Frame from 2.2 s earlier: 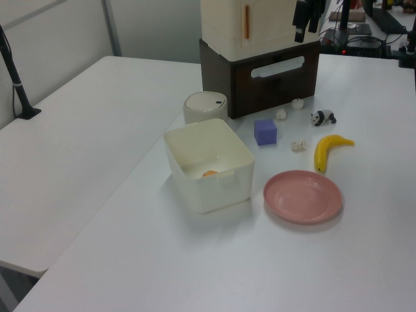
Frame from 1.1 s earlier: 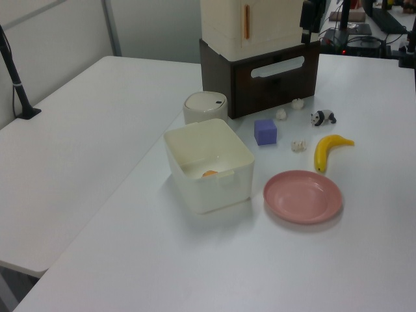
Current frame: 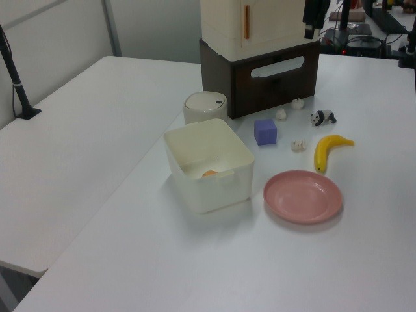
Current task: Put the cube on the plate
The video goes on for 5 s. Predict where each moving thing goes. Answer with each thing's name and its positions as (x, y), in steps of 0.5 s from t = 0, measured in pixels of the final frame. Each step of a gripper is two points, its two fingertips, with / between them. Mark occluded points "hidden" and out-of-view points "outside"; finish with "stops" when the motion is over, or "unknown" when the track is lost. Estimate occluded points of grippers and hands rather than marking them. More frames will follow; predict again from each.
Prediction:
gripper: (318, 29)/(309, 39) (317, 26)/(307, 36) (309, 31)/(299, 40) (309, 31)/(299, 41) (311, 32)/(302, 43) (309, 39)/(300, 51) (289, 65)/(281, 80) (275, 94)/(267, 114) (275, 103)/(268, 124) (277, 115)/(271, 137) (271, 110)/(260, 131)

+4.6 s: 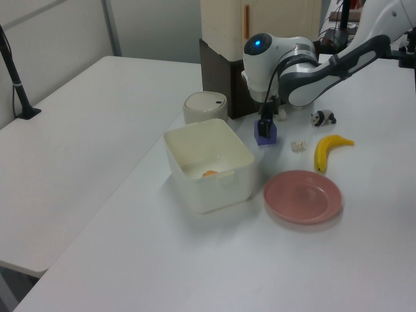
purple cube: (265, 132) (266, 129) (267, 129) (267, 129) (266, 126) (275, 127) (298, 144) (307, 166) (309, 184) (307, 190) (307, 190)
gripper: (276, 115)/(269, 137) (272, 111)/(261, 133) (273, 116)/(262, 137) (271, 121)/(263, 136) (268, 121)/(261, 135) (276, 116)/(270, 132) (300, 137)/(298, 156) (308, 147)/(307, 168) (310, 143)/(307, 174) (309, 142)/(306, 172) (308, 104)/(300, 129)

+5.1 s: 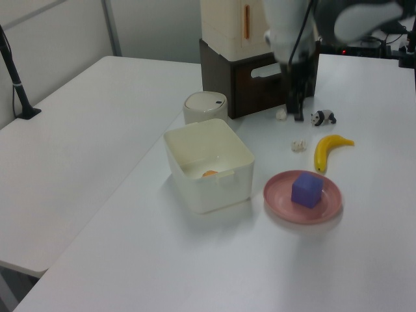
gripper: (310, 95)/(300, 119) (324, 51)/(309, 66) (340, 18)/(322, 25) (332, 16)/(319, 22) (327, 24)/(314, 30) (325, 25)/(312, 32) stops

